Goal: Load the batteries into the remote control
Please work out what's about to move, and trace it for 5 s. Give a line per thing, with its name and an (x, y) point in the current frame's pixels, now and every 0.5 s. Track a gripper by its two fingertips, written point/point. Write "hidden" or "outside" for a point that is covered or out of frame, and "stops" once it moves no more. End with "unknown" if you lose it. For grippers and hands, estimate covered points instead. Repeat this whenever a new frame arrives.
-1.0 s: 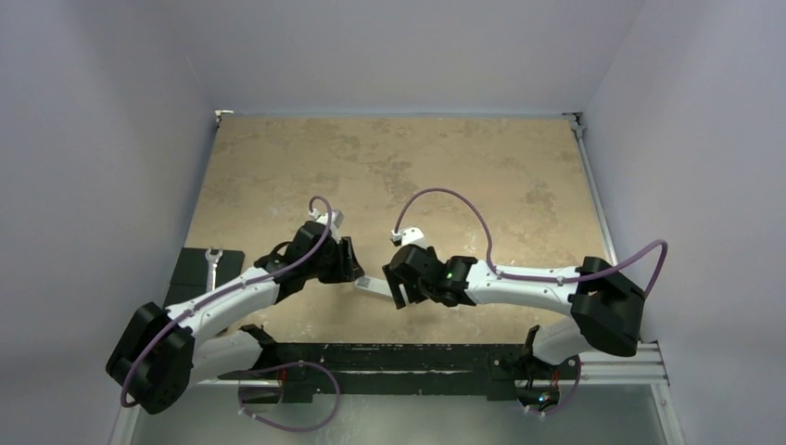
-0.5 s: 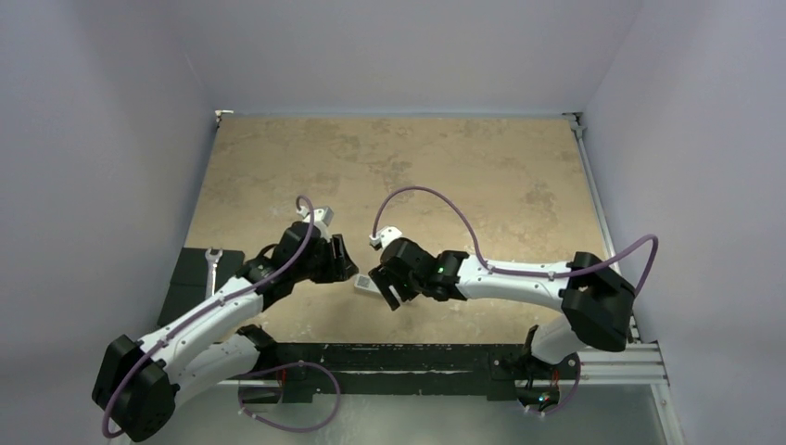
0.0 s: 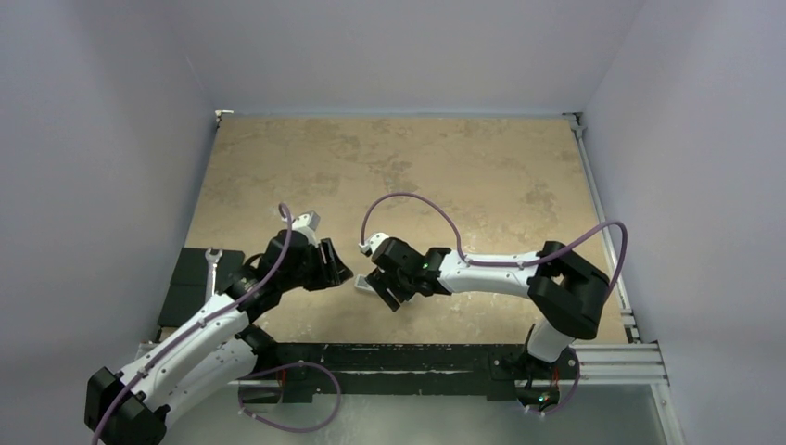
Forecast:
white remote control: (383, 290) (382, 289) (384, 286) (386, 283) (392, 276) (393, 269) (389, 274) stops
robot's left gripper: (336, 275)/(351, 273) (336, 284)/(351, 281) (339, 283)/(353, 280) (346, 282)/(359, 278) (360, 281)/(372, 277) (374, 270)/(383, 267) (377, 261)/(384, 259) stops
robot's right gripper: (388, 300)/(406, 282) (392, 299)/(404, 286) (393, 299)/(405, 287) (396, 302)/(408, 294) (395, 291)/(408, 287) (394, 282)/(404, 280) (394, 289)/(398, 289) (393, 288)/(395, 289) (391, 286)/(393, 288) (393, 288)/(394, 289) (395, 291)/(400, 291)

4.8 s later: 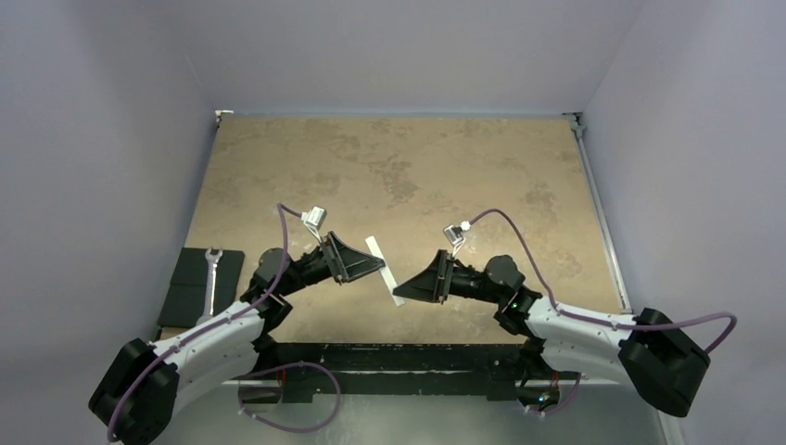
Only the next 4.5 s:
white remote control: (384, 270) (388, 270) (393, 272) (394, 275) (398, 274) stops
robot's left gripper: (382, 262)/(383, 261) (382, 262)/(387, 261) (386, 270)/(397, 269) (389, 265)/(401, 264) (394, 264)/(406, 263) (393, 263)/(410, 262) (390, 261)/(416, 258) (385, 248)/(418, 248) (369, 240)/(404, 243) (343, 232)/(380, 238)
robot's right gripper: (394, 290)/(397, 291) (398, 271)/(415, 268) (429, 258)/(460, 258) (436, 259)/(470, 259) (435, 259)/(470, 259) (435, 257)/(469, 256) (435, 257)/(470, 257) (438, 252)/(473, 251) (443, 242)/(479, 242) (448, 228)/(486, 226)

